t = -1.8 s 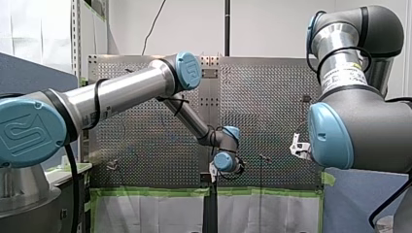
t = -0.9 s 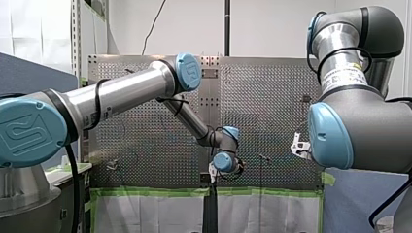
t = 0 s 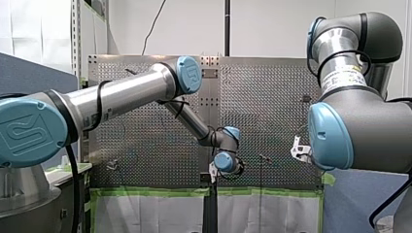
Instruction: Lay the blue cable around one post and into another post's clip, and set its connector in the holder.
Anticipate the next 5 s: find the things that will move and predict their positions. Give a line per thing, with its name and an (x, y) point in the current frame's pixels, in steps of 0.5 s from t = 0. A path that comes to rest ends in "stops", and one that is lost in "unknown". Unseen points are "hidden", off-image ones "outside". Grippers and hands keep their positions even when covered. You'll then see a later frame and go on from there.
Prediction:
robot's left gripper: (240, 169) (241, 174) (244, 167) (243, 166) (238, 171) (237, 171) (238, 169) (241, 168) (245, 165) (255, 161) (256, 161)

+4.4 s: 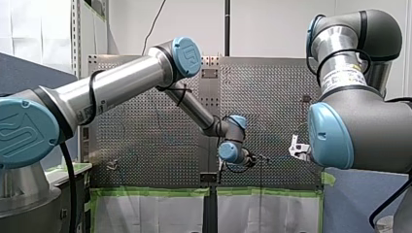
robot's left gripper: (253, 161) (256, 160) (255, 161) (255, 161) (250, 158) (246, 140) (236, 124) (228, 114) (219, 107) (201, 99) (193, 105)
robot's right gripper: (306, 151) (304, 151) (303, 151) (302, 151) (301, 151) (301, 151) (301, 151) (301, 151) (300, 151) (299, 150) (298, 143)

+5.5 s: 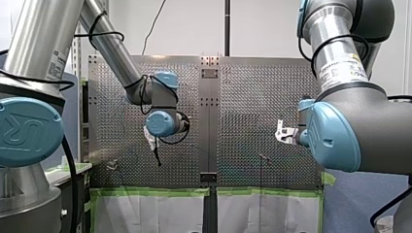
blue cable: (194, 144) (195, 137) (196, 131) (195, 129) stops
robot's left gripper: (184, 124) (172, 139) (156, 155) (153, 157) stops
robot's right gripper: (292, 136) (293, 120) (296, 108) (299, 99) (303, 95) (306, 93) (311, 96) (313, 96) (311, 96) (313, 98) (313, 99)

